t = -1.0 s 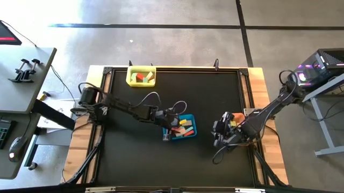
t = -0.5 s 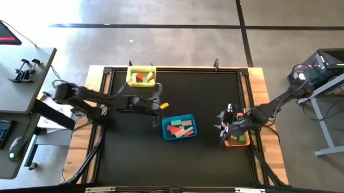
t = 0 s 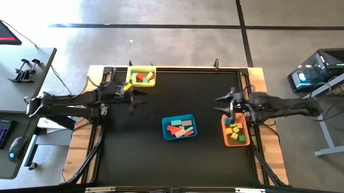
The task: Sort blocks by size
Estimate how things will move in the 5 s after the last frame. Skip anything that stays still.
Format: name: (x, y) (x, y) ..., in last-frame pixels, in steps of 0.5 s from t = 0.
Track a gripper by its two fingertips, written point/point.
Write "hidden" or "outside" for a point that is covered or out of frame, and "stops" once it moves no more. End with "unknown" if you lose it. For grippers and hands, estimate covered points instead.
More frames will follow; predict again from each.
tan wooden block: (180, 133) (180, 133) (180, 133) (174, 135) stops
left gripper: (148, 93)/(147, 102) (135, 95)/(135, 103) (132, 103)/(131, 113) (135, 108)/(133, 117) stops
right gripper: (214, 100)/(213, 108) (223, 98)/(223, 107) (219, 104)/(220, 114) (219, 105)/(221, 114) (216, 106)/(217, 115) stops

